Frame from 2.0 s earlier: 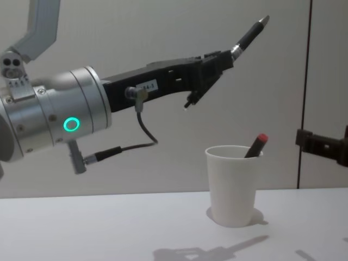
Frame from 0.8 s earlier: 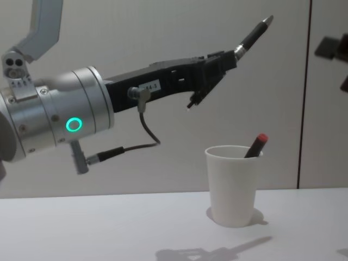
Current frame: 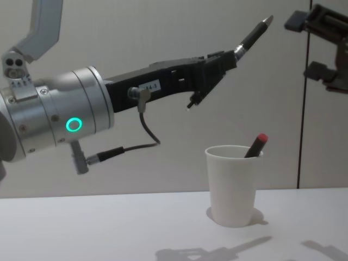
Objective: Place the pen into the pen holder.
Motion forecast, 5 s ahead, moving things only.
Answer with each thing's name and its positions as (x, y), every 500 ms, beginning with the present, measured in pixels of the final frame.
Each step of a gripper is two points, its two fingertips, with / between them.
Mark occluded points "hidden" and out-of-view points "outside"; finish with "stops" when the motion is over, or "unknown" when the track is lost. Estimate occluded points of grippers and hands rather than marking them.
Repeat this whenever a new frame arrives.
left gripper: (232, 60)/(222, 58) (232, 60)/(222, 58) (232, 60)/(222, 58) (232, 60)/(222, 58) (232, 60)/(222, 58) (232, 60)/(222, 58) (232, 60)/(222, 58) (232, 60)/(222, 58) (234, 60)/(221, 58) (235, 60)/(220, 58) (240, 59)/(216, 58)
right gripper: (292, 22)/(311, 71) (266, 24)/(285, 73) (244, 21)/(264, 70) (225, 16)/(246, 65) (227, 16)/(249, 66) (233, 13)/(254, 64) (236, 13)/(255, 59) (238, 15)/(254, 54) (241, 21)/(253, 49) (244, 27)/(253, 45) (248, 30)/(254, 42)

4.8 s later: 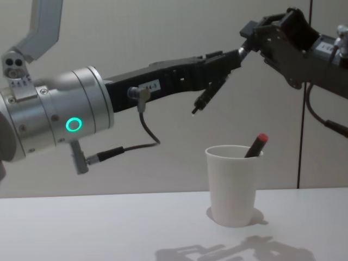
black and silver pen: (232, 65) (236, 65) (248, 65) (285, 67) (292, 63) (270, 71) (256, 79) (245, 88) (241, 116) (243, 156) (242, 176)
black marker with red end: (241, 176) (241, 176) (241, 176) (241, 176) (241, 176) (241, 176) (241, 176) (241, 176) (239, 176) (235, 175) (234, 175)
left gripper: (236, 59)/(219, 58) (245, 59)/(211, 59) (253, 59)/(204, 59) stops
right gripper: (246, 30)/(252, 42) (250, 30)/(256, 42) (261, 31)/(267, 42) (294, 35)/(300, 44) (298, 33)/(306, 37) (273, 43)/(281, 45) (258, 56)/(266, 57) (246, 71)/(254, 69) (240, 84)/(250, 80) (237, 94)/(251, 89) (231, 102)/(255, 94)

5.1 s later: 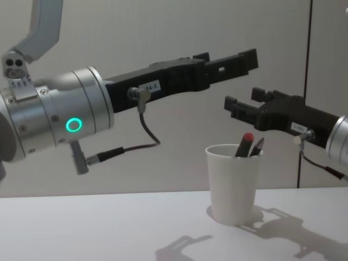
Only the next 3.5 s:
left gripper: (253, 59)/(204, 59) (253, 59)/(204, 59) (253, 59)/(204, 59) (243, 77)/(194, 73) (217, 107)/(169, 97) (203, 117)/(153, 104) (188, 127)/(137, 110) (173, 137)/(122, 117)
right gripper: (229, 103)/(257, 95) (238, 93)/(273, 85) (264, 81)/(302, 76) (275, 83)/(315, 78) (282, 106)/(325, 101) (289, 119)/(333, 113) (295, 131)/(340, 125) (302, 144)/(347, 136)

